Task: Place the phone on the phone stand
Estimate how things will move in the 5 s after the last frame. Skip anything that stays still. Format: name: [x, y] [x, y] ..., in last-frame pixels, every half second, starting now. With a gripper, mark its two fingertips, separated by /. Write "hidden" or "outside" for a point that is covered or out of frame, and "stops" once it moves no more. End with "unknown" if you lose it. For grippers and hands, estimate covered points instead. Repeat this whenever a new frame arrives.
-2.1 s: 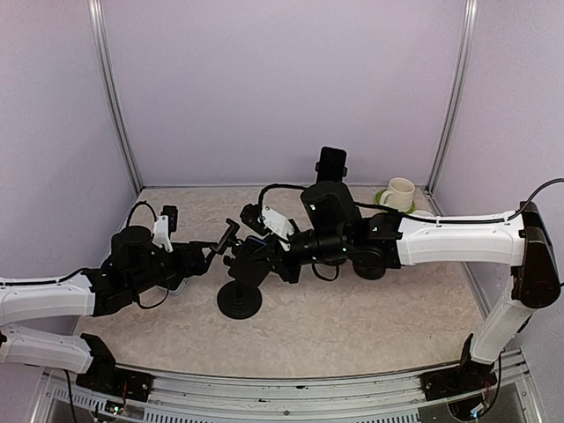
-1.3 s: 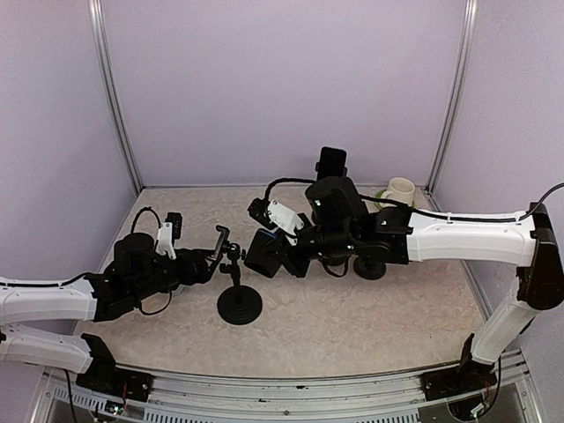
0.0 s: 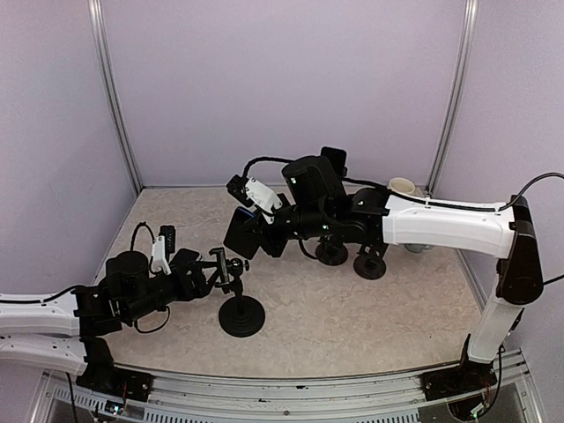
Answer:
black phone with blue edge: [244, 234] [265, 244] [278, 252] [282, 256] [284, 259] [284, 259] [284, 259] [284, 259] [284, 259] [286, 253] [289, 243]
black clamp phone stand with round base: [239, 298] [238, 297] [237, 297] [237, 297] [237, 297] [237, 297] [238, 298] [239, 300] [239, 307] [240, 297] [243, 284]
robot's left gripper: [198, 269]/[221, 265] [174, 256]/[203, 256] [176, 240]/[205, 261] [191, 230]/[209, 256] [208, 235]/[214, 258] [205, 235]/[209, 256] [209, 244]/[211, 257] [210, 250]/[211, 255] [209, 268]/[211, 271] [196, 250]/[198, 252] [218, 240]/[220, 241]
robot's right gripper: [239, 231]/[241, 228] [267, 233]/[269, 231] [274, 251]/[275, 248] [278, 256]/[279, 253] [279, 257]/[281, 254] [279, 258]/[280, 255] [279, 258]/[280, 255] [279, 258]/[280, 255] [279, 258]/[280, 255] [280, 256]/[281, 253] [289, 236]/[291, 233]

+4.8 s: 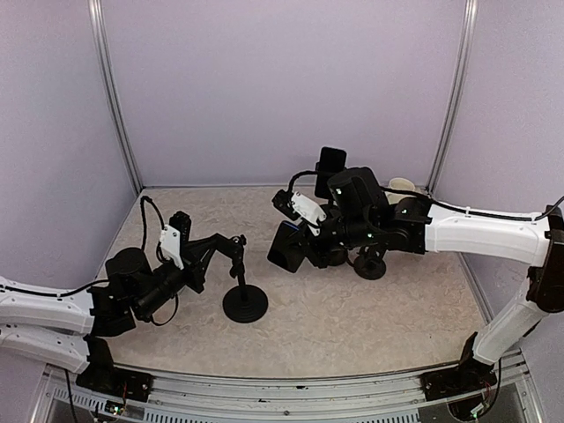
black phone with blue edge: [288, 247] [292, 234] [297, 221] [293, 205] [289, 212] [293, 220] [284, 226] [270, 232] [260, 248] [257, 270] [260, 272]
black clamp phone stand with round base: [241, 284] [246, 283] [251, 282] [253, 282] [253, 282] [253, 282] [252, 283] stops
robot's left gripper: [212, 240]/[215, 242] [226, 249]/[229, 250] [215, 243]/[236, 246] [182, 229]/[212, 243] [211, 248]/[220, 276] [227, 245]/[226, 271] [234, 250]/[232, 264] [231, 250]/[232, 263] [220, 243]/[227, 264] [226, 256]/[233, 275] [229, 257]/[237, 272]
robot's right gripper: [284, 244]/[285, 241] [286, 218]/[288, 214] [290, 220]/[291, 217] [290, 194]/[291, 190] [284, 212]/[285, 208] [292, 220]/[293, 216] [293, 222]/[293, 218] [279, 220]/[279, 216] [243, 264]/[241, 260] [253, 273]/[250, 269] [256, 276]/[254, 272]

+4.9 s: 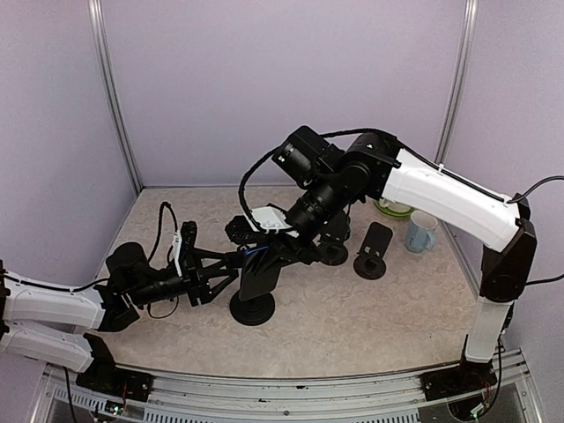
black phone with blue edge: [260, 272] [261, 272] [261, 272] [261, 272] [261, 273] [261, 273] [249, 262] [246, 267] [244, 274] stops
robot's right gripper: [255, 275]/[253, 271] [256, 274]/[254, 270] [256, 274]/[254, 270] [257, 273]/[255, 269] [257, 274]/[255, 270] [257, 274]/[255, 271] [246, 263]/[244, 259] [239, 275]/[237, 271] stops

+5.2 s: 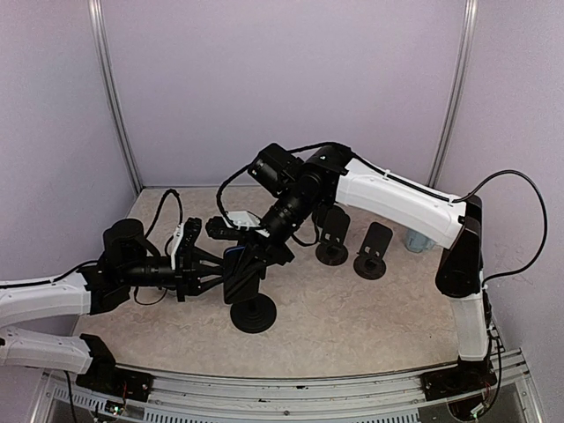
black phone with blue edge: [241, 275] [241, 274] [242, 272] [242, 269] [243, 269] [289, 260] [292, 260] [291, 255] [281, 261] [267, 273] [258, 281]
black clamp phone stand with round base: [251, 294] [251, 294] [250, 294] [249, 294] [249, 295] [231, 276] [236, 255] [238, 266] [238, 271] stops
robot's left gripper: [230, 266]/[230, 274] [225, 266]/[226, 273] [222, 266]/[223, 273] [218, 263]/[220, 271] [221, 267]/[223, 274] [220, 270]/[221, 270] [220, 268]/[220, 274] [219, 262]/[221, 286] [230, 263]/[233, 303] [249, 270]/[250, 309] [258, 292]/[258, 297]
robot's right gripper: [239, 274]/[238, 271] [242, 274]/[241, 271] [242, 273]/[241, 270] [242, 268]/[241, 265] [244, 270]/[243, 266] [287, 257]/[288, 255] [285, 261]/[286, 258] [285, 259]/[285, 256] [284, 246]/[284, 243] [259, 279]/[258, 276] [250, 283]/[249, 279]

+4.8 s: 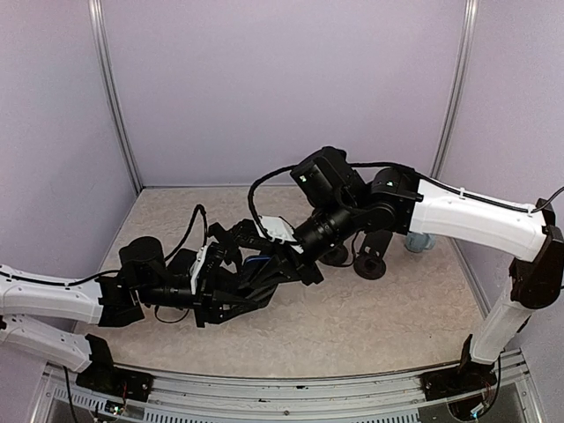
black phone with blue edge: [257, 282] [258, 281] [252, 279] [247, 274] [250, 289] stops
robot's left gripper: [258, 289]/[257, 304] [258, 295]/[258, 298] [249, 294]/[249, 296] [246, 290]/[246, 293] [247, 302]/[247, 304] stops
robot's right gripper: [251, 286]/[250, 282] [250, 290]/[246, 274] [252, 300]/[246, 277] [249, 280]/[250, 265] [252, 262]/[253, 247] [253, 281]/[254, 268] [250, 277]/[250, 273] [245, 269]/[245, 263] [245, 271]/[245, 262] [244, 274]/[244, 263] [243, 277]/[242, 269]

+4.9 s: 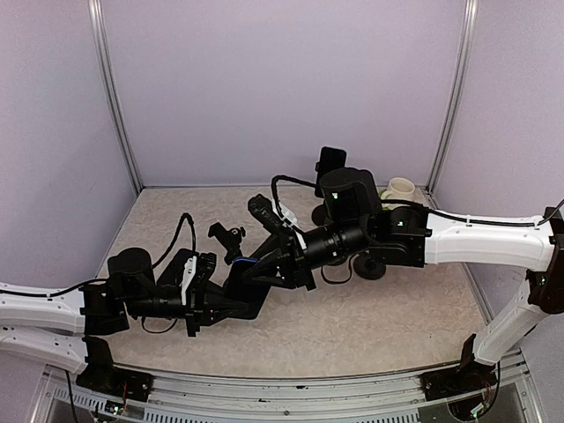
black phone with blue edge: [247, 288] [251, 295] [265, 289] [283, 273] [288, 277] [288, 276] [287, 278] stops
robot's left gripper: [246, 303]/[246, 305] [247, 302]/[247, 308] [220, 257]/[231, 300] [182, 223]/[203, 240] [200, 223]/[208, 237] [207, 226]/[211, 234] [209, 229]/[213, 234] [215, 231]/[217, 234] [210, 252]/[215, 256] [204, 220]/[216, 232] [226, 230]/[232, 238]
robot's right gripper: [243, 278]/[243, 269] [242, 276]/[242, 272] [257, 273]/[258, 270] [278, 256]/[279, 252] [284, 260]/[284, 256] [284, 260]/[284, 256] [282, 263]/[283, 259] stops

